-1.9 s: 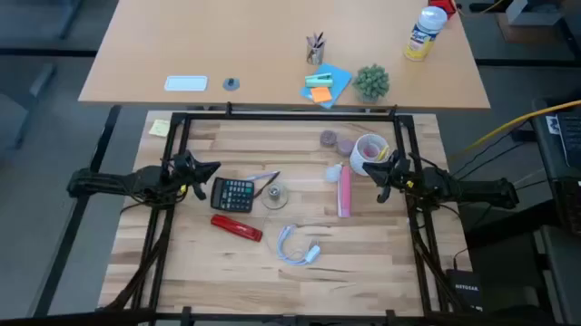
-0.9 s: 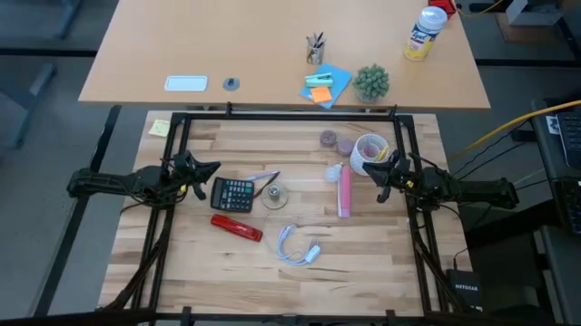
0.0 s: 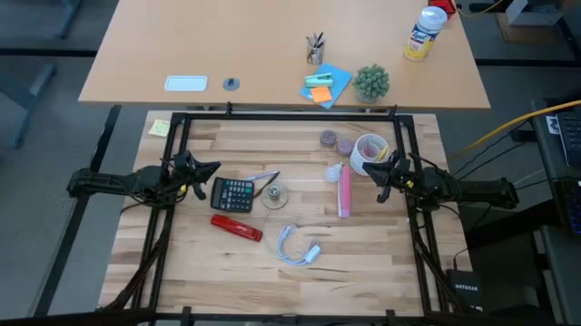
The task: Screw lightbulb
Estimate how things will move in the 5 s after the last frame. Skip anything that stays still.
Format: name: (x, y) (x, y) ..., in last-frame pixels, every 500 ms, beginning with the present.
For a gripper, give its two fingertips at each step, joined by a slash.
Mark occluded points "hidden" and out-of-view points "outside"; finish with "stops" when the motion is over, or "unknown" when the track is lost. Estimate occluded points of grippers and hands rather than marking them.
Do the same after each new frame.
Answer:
round metal lamp socket base: (274, 196) (274, 196) (274, 196) (274, 196) (274, 196) (275, 196) (276, 196) (285, 198) (297, 200) stops
robot's left gripper: (220, 164)/(220, 164) (220, 163)/(220, 163) (230, 173)/(230, 173) (265, 186)/(265, 190) (269, 187)/(270, 197) (277, 190)/(277, 199) (276, 190)/(276, 199) (291, 196)/(292, 205) (305, 192)/(305, 201) (314, 189)/(314, 199) (315, 190)/(315, 200)
robot's right gripper: (362, 167)/(363, 165) (362, 167)/(363, 164) (363, 165)/(364, 163) (363, 165)/(364, 163) (363, 166)/(363, 164) (363, 166)/(363, 164) (362, 166)/(363, 164) (362, 168)/(363, 166) (361, 173)/(361, 170) (365, 169)/(367, 160) (345, 160)/(348, 149)

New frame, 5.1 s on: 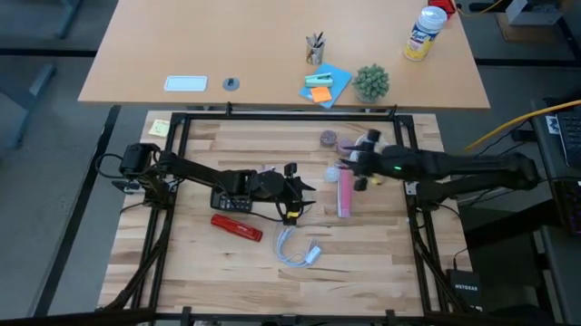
white lightbulb: (334, 172) (334, 172) (334, 176) (333, 180) (331, 183) (319, 181) (309, 180) (306, 179) (303, 172) (302, 163) (323, 149)
pink stapler: (344, 191) (344, 191) (348, 192) (352, 194) stops
robot's left gripper: (315, 191)/(315, 201) (310, 198)/(309, 208) (308, 199)/(308, 209) (308, 199)/(307, 209) (308, 199)/(307, 209) (308, 199)/(308, 209) (307, 200)/(306, 209) (301, 200)/(301, 210) (291, 199)/(291, 209) (272, 199)/(273, 208) (270, 199)/(271, 208)
robot's right gripper: (339, 158)/(342, 148) (332, 159)/(332, 150) (335, 168)/(334, 160) (341, 177)/(338, 168) (337, 182)/(333, 174) (323, 182)/(319, 174) (319, 187)/(317, 179) (317, 187)/(316, 179) (312, 178)/(311, 170) (312, 169)/(312, 160) (326, 165)/(325, 156)

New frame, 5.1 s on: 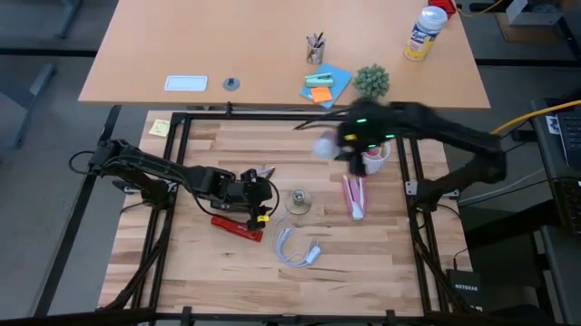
white lightbulb: (328, 146) (328, 156) (329, 166) (327, 175) (317, 183) (308, 188) (307, 189) (302, 191) stops
robot's left gripper: (270, 198)/(272, 208) (271, 196)/(273, 205) (280, 195)/(283, 204) (290, 182)/(295, 191) (294, 178)/(299, 186) (293, 179)/(298, 187) (292, 180)/(297, 187) (285, 177)/(291, 185) (285, 176)/(290, 183) (289, 173)/(295, 181) (293, 172)/(298, 181)
robot's right gripper: (335, 160)/(335, 150) (359, 154)/(360, 145) (341, 172)/(341, 165) (317, 187)/(318, 178) (300, 200)/(300, 192) stops

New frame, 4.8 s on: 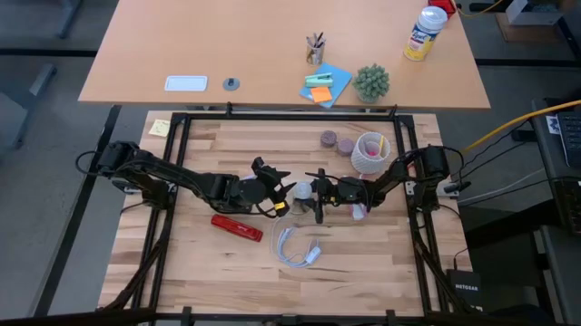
robot's left gripper: (291, 173)/(296, 182) (293, 172)/(298, 181) (293, 172)/(298, 180) (298, 169)/(303, 179) (303, 179)/(307, 188) (300, 181)/(304, 189) (299, 181)/(303, 190) (298, 181)/(302, 190) (297, 181)/(301, 190) (298, 177)/(302, 186) (300, 174)/(305, 182)

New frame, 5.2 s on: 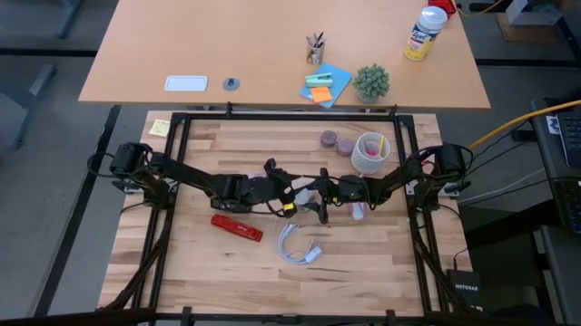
robot's left gripper: (301, 177)/(305, 186) (300, 195)/(303, 205) (297, 199)/(300, 208) (298, 196)/(302, 205) (299, 190)/(303, 199) (298, 186)/(302, 195) (298, 182)/(302, 190) stops

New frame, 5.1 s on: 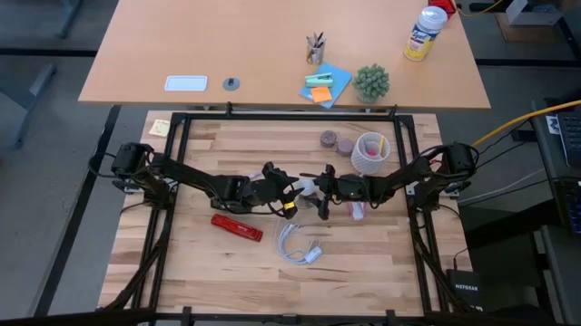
robot's left gripper: (299, 179)/(304, 187) (299, 179)/(304, 187) (299, 178)/(303, 186) (298, 176)/(302, 185) (297, 175)/(301, 184) (293, 171)/(297, 179) (292, 171)/(295, 177) (293, 174)/(293, 174) (294, 174)/(294, 174) (295, 175)/(295, 175) (298, 178)/(298, 178)
robot's right gripper: (302, 198)/(305, 184) (307, 198)/(310, 184) (316, 202)/(319, 189) (318, 208)/(320, 196) (318, 210)/(320, 200) (316, 214)/(316, 213) (313, 213)/(313, 212) (312, 205)/(312, 205) (313, 195)/(313, 195) stops

